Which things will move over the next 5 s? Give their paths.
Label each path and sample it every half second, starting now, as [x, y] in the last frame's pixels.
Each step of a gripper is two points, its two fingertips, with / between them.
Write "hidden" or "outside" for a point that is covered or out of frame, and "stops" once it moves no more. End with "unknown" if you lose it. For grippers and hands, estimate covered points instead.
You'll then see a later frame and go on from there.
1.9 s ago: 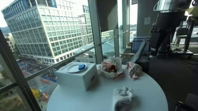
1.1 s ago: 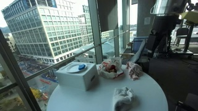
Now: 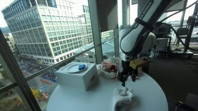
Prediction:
white towel: [124, 99] [124, 99] [124, 99] [124, 99] [124, 99] [122, 98] [120, 98] [118, 98] [118, 98] [117, 98] [115, 98]
gripper: [133, 81]/[124, 86] [136, 86]/[126, 90] [138, 90]/[129, 94] [136, 95]/[131, 97] [131, 94]/[130, 94] [121, 83]/[120, 84] [109, 90]/[108, 90] [105, 89]/[104, 89] [102, 86]/[102, 86] [100, 87]/[100, 87] [96, 85]/[95, 88]

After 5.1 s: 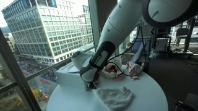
gripper: [97, 84]/[95, 88] [105, 80]/[101, 88] [106, 86]/[101, 94] [115, 89]/[110, 95] [127, 88]/[121, 93] [133, 89]/[127, 94] [134, 91]/[128, 97] [134, 92]/[128, 98] [132, 93]/[128, 97] [132, 95]/[131, 95] [131, 96]/[130, 96]

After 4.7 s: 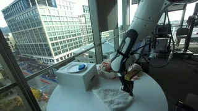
white towel: [115, 98] [113, 98] [112, 98] [110, 99] [106, 99] [105, 100] stops
gripper: [132, 95]/[132, 95] [125, 95]/[125, 95] [112, 98]/[112, 98] [101, 107]/[101, 107] outside outside [81, 100]/[77, 108] [91, 90]/[84, 99] [94, 91]/[86, 99] [95, 89]/[86, 96] [96, 93]/[88, 100]

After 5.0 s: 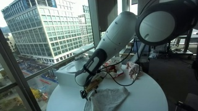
white towel: [105, 100] [105, 100] [105, 100] [105, 100] [105, 100] [105, 100] [105, 100] [105, 100] [106, 101] [109, 102] [113, 103]
gripper: [96, 93]/[88, 100] [95, 96]/[90, 100] [96, 94]/[89, 100] [96, 91]/[87, 98] [95, 94]/[91, 98] [94, 96]/[93, 96] [99, 92]/[99, 92] [117, 91]/[117, 91] [129, 99]/[128, 99] [137, 105]/[136, 105] [144, 108]/[143, 108]

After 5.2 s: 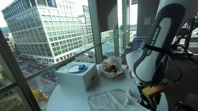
white towel: [115, 104] [118, 105] [118, 105] [118, 105] [118, 105] [118, 105] [118, 105] [118, 105] [119, 105] stops
gripper: outside [150, 100]/[146, 102] [148, 90]/[137, 94] [143, 86]/[132, 91] [133, 85]/[124, 90] [127, 91]/[117, 95] [123, 92]/[114, 96] [122, 93]/[113, 97] [121, 92]/[112, 95] [121, 91]/[112, 94] [119, 92]/[114, 94]

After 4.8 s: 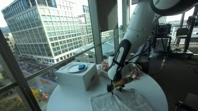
white towel: [119, 104] [120, 102] [121, 100] [120, 97] [119, 95] stops
gripper: [120, 92]/[113, 95] [117, 92]/[115, 93] [117, 88]/[116, 89] [114, 82]/[114, 83] [115, 79]/[114, 79] [117, 78]/[112, 80] [118, 80]/[110, 83] [119, 88]/[112, 95] [118, 96]/[115, 105] [114, 94]/[111, 103] [110, 95]/[107, 104]

